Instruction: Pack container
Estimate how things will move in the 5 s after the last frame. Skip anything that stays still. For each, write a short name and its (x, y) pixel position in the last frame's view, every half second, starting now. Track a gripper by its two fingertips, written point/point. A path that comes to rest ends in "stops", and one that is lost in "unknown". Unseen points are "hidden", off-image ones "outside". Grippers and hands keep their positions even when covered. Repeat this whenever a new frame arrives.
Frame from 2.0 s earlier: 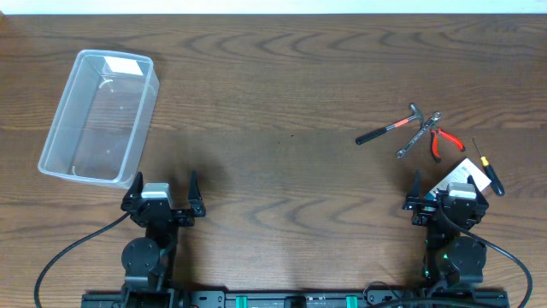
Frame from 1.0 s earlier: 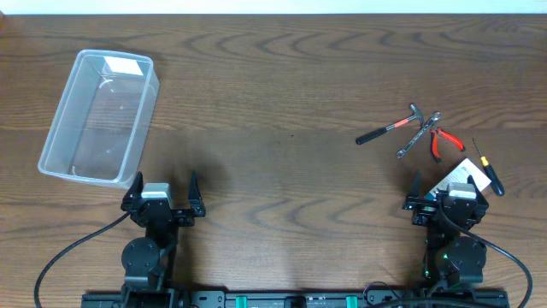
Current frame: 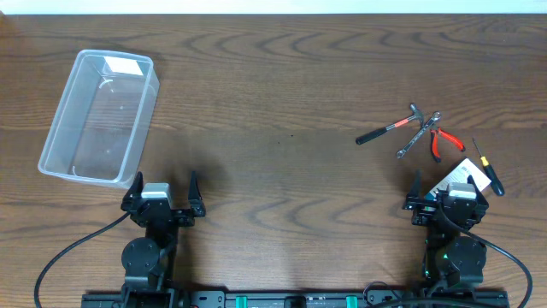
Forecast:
clear plastic container: (100, 118) (100, 118) (100, 118) (100, 118) (100, 118) (100, 118) (100, 118) (100, 118) (100, 118) (100, 118) (135, 120)
robot's left gripper: (145, 174)/(191, 173) (145, 174)/(191, 173) (145, 174)/(191, 173) (145, 174)/(191, 173) (145, 174)/(191, 173) (146, 175)/(191, 173) (120, 147)/(172, 142) (109, 149)/(160, 136) (77, 114)/(117, 91) (100, 120)/(123, 105) (142, 123)/(164, 109)
robot's right gripper: (418, 171)/(468, 177) (418, 171)/(468, 177) (418, 171)/(468, 177) (418, 171)/(468, 177) (415, 171)/(464, 175) (414, 164)/(462, 169) (403, 144)/(450, 145) (386, 125)/(429, 125) (384, 134)/(427, 134) (384, 141)/(427, 141) (385, 142)/(427, 141)

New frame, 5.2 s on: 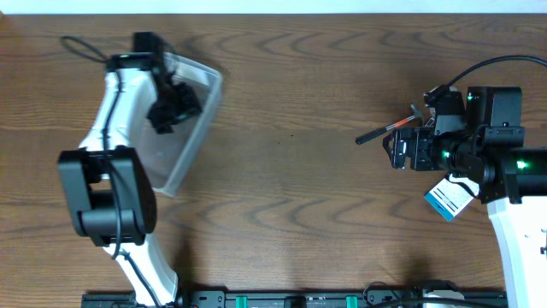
clear plastic container: (159, 121) (220, 144) (228, 155) (228, 155) (239, 151) (249, 148) (256, 146) stops
robot's left gripper: (176, 125)/(200, 115) (232, 160)/(259, 159) (205, 145)/(232, 145) (90, 180)/(113, 156) (120, 211)/(138, 189) (151, 182)/(168, 163) (168, 139)/(184, 122) (179, 126)/(195, 113) (176, 182)/(194, 171) (198, 205)/(218, 199) (205, 212)/(224, 211)

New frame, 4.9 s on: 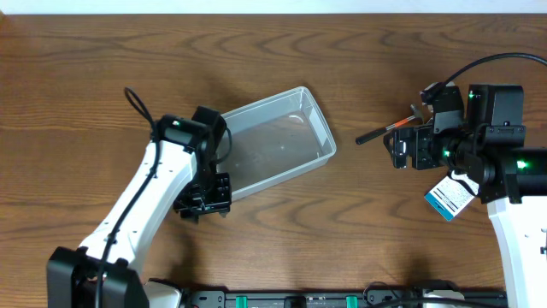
clear plastic container: (261, 146) (258, 139) (255, 131) (252, 125) (252, 125) (258, 125) (268, 124) stops
robot's left gripper: (203, 216)/(222, 214) (201, 201)/(220, 200) (183, 179)/(202, 177) (144, 163)/(169, 155) (142, 139)/(165, 131) (165, 130)/(185, 123) (165, 132)/(199, 120) (124, 167)/(165, 149) (136, 174)/(181, 170) stops
robot's right gripper: (385, 139)/(429, 133) (385, 139)/(429, 133) (385, 139)/(429, 133) (385, 139)/(430, 133) (385, 144)/(429, 138) (385, 145)/(429, 139) (385, 144)/(429, 139) (445, 123)/(493, 146) (465, 146)/(498, 182) (448, 164)/(480, 194) (445, 169)/(475, 198)

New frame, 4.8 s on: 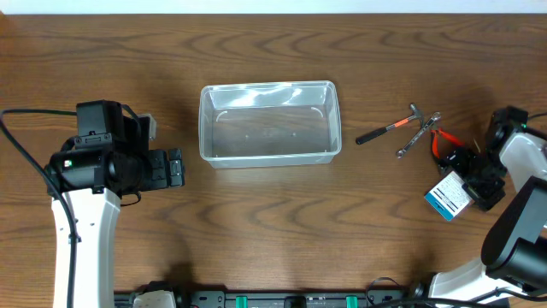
white and blue box: (458, 189) (457, 188) (457, 188) (457, 187) (453, 167) (421, 110) (337, 102) (285, 126) (288, 133) (290, 138) (290, 138)
robot's right gripper: (444, 174)/(474, 204) (443, 169)/(475, 197) (445, 174)/(472, 197) (446, 177)/(470, 196) (439, 178)/(462, 198) (407, 96)/(437, 100) (299, 90)/(316, 61) (275, 136)/(283, 110) (278, 150)/(289, 115) (345, 68)/(390, 56) (396, 88)/(435, 106)

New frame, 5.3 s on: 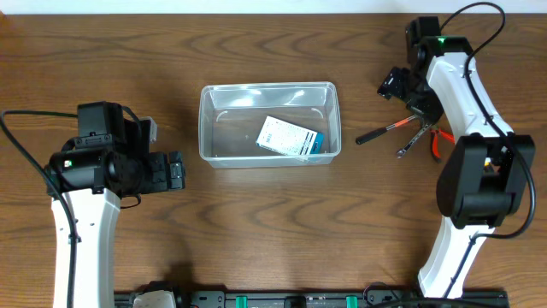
small hammer with black grip: (391, 126) (391, 126) (391, 125) (390, 124) (389, 123) (388, 117) (358, 105) (289, 105) (284, 121) (283, 132) (282, 141)
robot's right gripper: (390, 97)/(425, 118) (381, 109)/(412, 129) (375, 117)/(402, 134) (383, 122)/(391, 128) (387, 124)/(389, 125) (388, 123)/(390, 124) (364, 78)/(366, 78) (289, 108)/(289, 106) (284, 131)/(284, 130) (281, 140)/(285, 122) (302, 96)/(327, 71)

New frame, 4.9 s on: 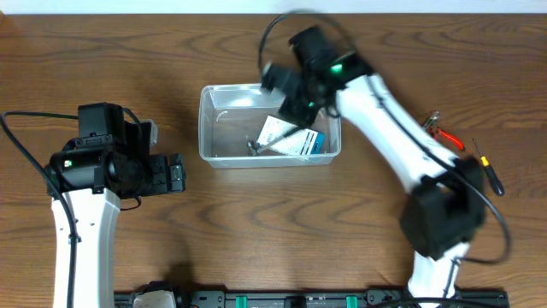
robot's right gripper: (286, 114)/(298, 93) (417, 76)/(466, 77) (413, 107)/(455, 119) (405, 123)/(442, 139) (401, 126)/(435, 144) (397, 123)/(430, 142) (401, 128)/(429, 146) (405, 134)/(428, 148) (414, 142)/(417, 144) (414, 142)/(416, 143) (409, 134)/(410, 134)

